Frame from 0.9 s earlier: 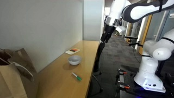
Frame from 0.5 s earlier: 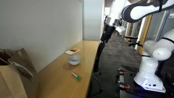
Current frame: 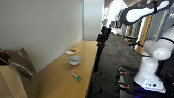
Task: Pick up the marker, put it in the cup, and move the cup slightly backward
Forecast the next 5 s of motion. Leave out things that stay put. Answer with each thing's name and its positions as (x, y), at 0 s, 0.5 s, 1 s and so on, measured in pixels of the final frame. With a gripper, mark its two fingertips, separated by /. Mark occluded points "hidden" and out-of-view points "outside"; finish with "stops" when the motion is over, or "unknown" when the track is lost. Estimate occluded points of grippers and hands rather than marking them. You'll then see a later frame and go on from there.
white marker with green cap: (77, 76) (77, 76) (77, 76) (77, 76) (77, 76) (76, 68) (78, 61) (78, 57) (76, 58) (74, 60) (74, 60)
gripper: (102, 44)/(98, 46) (94, 58)/(87, 60) (85, 70)/(78, 74) (80, 76)/(74, 80) (78, 77)/(76, 78) (77, 71)/(76, 72) (80, 59)/(78, 60) (80, 58)/(79, 58) (77, 56)/(76, 57) (79, 54)/(75, 56) (83, 55)/(77, 57)

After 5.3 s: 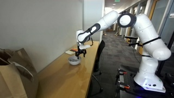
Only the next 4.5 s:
white marker with green cap: (74, 60) (75, 61) (75, 62) (77, 61) (83, 60) (86, 61) stops
light grey bowl: (74, 60) (75, 61) (75, 61) (77, 60) (83, 59) (86, 60) (86, 61) stops
gripper: (84, 57)/(78, 59) (83, 60)/(80, 61) (81, 59)/(80, 59) (83, 58)/(83, 58) (89, 57)/(89, 57) (91, 59)/(91, 59) (92, 59)/(91, 59) (93, 56)/(89, 57) (92, 52)/(88, 54) (92, 50)/(88, 53)

